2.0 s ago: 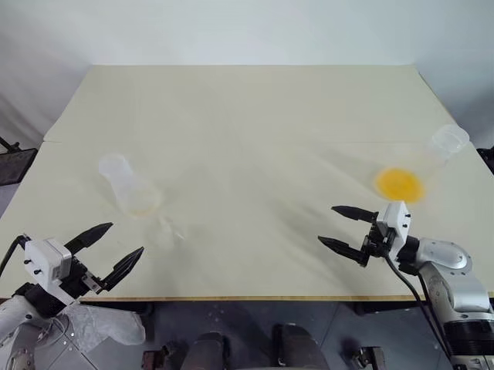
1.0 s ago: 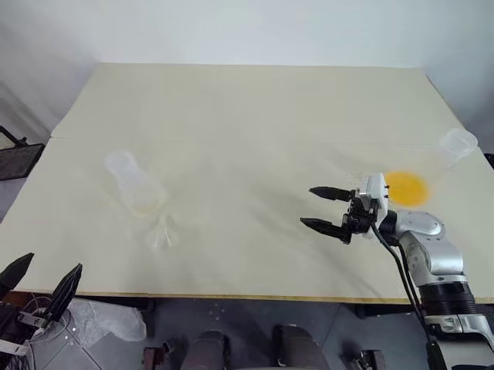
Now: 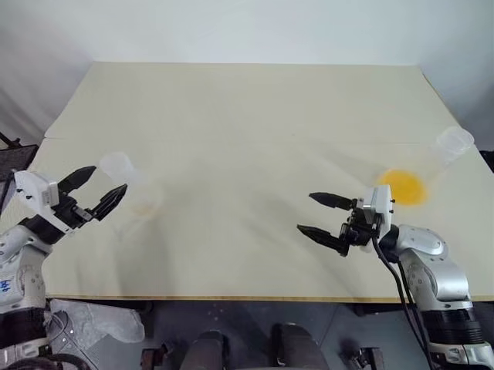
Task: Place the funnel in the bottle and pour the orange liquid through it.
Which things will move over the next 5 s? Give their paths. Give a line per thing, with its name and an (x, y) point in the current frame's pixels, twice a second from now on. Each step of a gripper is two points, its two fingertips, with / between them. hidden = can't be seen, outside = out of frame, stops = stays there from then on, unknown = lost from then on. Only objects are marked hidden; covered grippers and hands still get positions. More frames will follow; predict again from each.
small translucent plastic bottle: (132, 187) (132, 187) (148, 185) (223, 183) (298, 181) (317, 186) (320, 193) stops
left gripper: (96, 166)/(127, 184) (111, 162)/(136, 176) (138, 159)/(158, 171) (221, 157)/(235, 173) (304, 155)/(313, 176) (328, 159)/(335, 185) (335, 164)/(343, 199) (309, 158)/(317, 192) (262, 151)/(271, 185) (166, 161)/(185, 193) (141, 187)/(167, 212)
right gripper: (309, 195)/(296, 226) (309, 194)/(296, 224) (316, 192)/(301, 223) (349, 193)/(331, 222) (382, 194)/(360, 222) (391, 191)/(367, 219) (391, 190)/(365, 218) (393, 189)/(368, 216) (399, 191)/(372, 217) (418, 200)/(385, 223) (398, 195)/(374, 220)

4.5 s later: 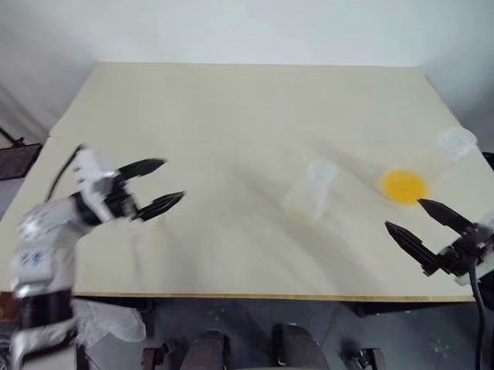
clear funnel: (161, 230) (161, 230) (161, 230) (161, 230) (161, 230) (172, 207) (183, 183) (206, 146) (285, 134) (325, 143) (333, 152)
left gripper: (166, 161)/(185, 193) (141, 187)/(167, 212) (117, 212)/(148, 231) (123, 223)/(153, 239) (149, 218)/(175, 232) (161, 200)/(179, 210) (174, 182)/(183, 189) (194, 150)/(197, 153) (268, 134)/(270, 139) (310, 138)/(310, 143) (321, 144)/(320, 151)
right gripper: (418, 200)/(385, 223) (398, 195)/(374, 220) (379, 191)/(362, 217) (367, 190)/(354, 217) (371, 192)/(357, 219) (370, 192)/(355, 220) (369, 193)/(354, 221) (367, 197)/(352, 224) (380, 169)/(355, 198) (388, 169)/(358, 196) (392, 179)/(361, 205)

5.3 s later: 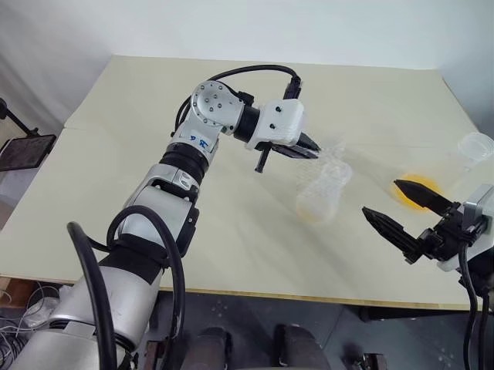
left gripper: (320, 150)/(319, 157) (333, 120)/(322, 159) (295, 117)/(293, 162) (251, 158)/(260, 196) (239, 182)/(247, 220) (237, 183)/(242, 223) (235, 184)/(241, 224) stops
right gripper: (394, 181)/(362, 208) (398, 179)/(367, 206) (415, 182)/(383, 206) (446, 194)/(410, 212) (468, 190)/(429, 203) (481, 173)/(439, 180) (469, 148)/(428, 154) (485, 164)/(440, 168) (485, 163)/(440, 164) (483, 160)/(439, 160) (477, 151)/(435, 149)

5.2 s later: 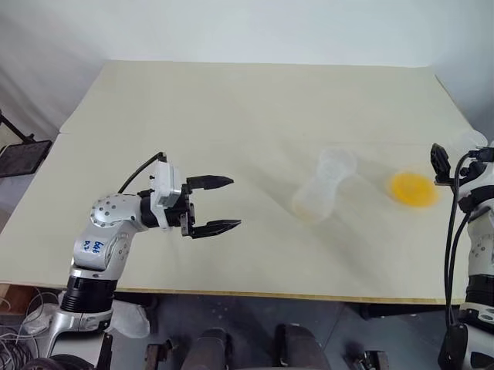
large clear conical flask: (435, 171) (437, 168) (420, 152) (385, 146) (390, 141) (396, 132) (401, 124) (405, 123) (408, 121) (406, 114) (406, 112)
left gripper: (234, 181)/(241, 221) (232, 180)/(240, 220) (239, 175)/(246, 215) (251, 170)/(255, 209) (256, 169)/(259, 207) stops
right gripper: (475, 146)/(434, 143) (472, 144)/(442, 141) (462, 122)/(418, 125) (410, 107)/(367, 127) (396, 106)/(360, 135) (383, 107)/(358, 139) (370, 108)/(356, 144) (367, 116)/(356, 150) (367, 118)/(357, 151) (360, 119)/(355, 150) (358, 119)/(354, 149)

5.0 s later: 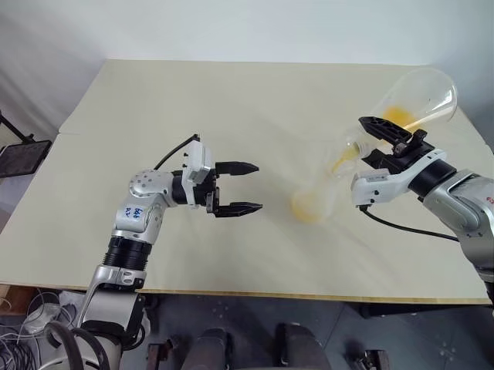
large clear conical flask: (406, 112) (407, 109) (406, 107) (407, 103) (408, 97) (406, 98) (406, 99) (410, 102) (421, 126) (432, 150) (436, 160)
right gripper: (358, 119)/(354, 149) (358, 118)/(355, 149) (356, 118)/(354, 149) (355, 117)/(355, 148) (355, 115)/(356, 146) (353, 118)/(357, 148) (353, 120)/(358, 149) (364, 119)/(365, 145) (411, 123)/(398, 136) (458, 127)/(431, 127) (472, 130)/(438, 130)

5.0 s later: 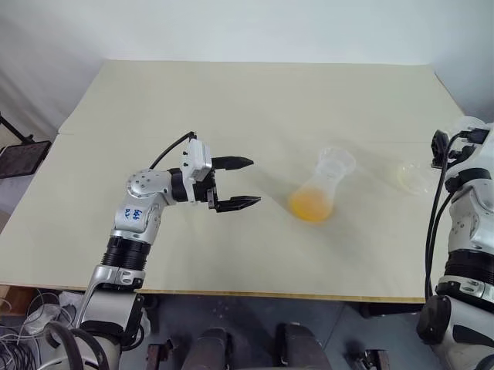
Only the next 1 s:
left gripper: (254, 162)/(261, 198) (250, 161)/(260, 194) (243, 157)/(255, 187)
right gripper: (472, 130)/(438, 130) (491, 119)/(448, 118) (492, 86)/(448, 90)

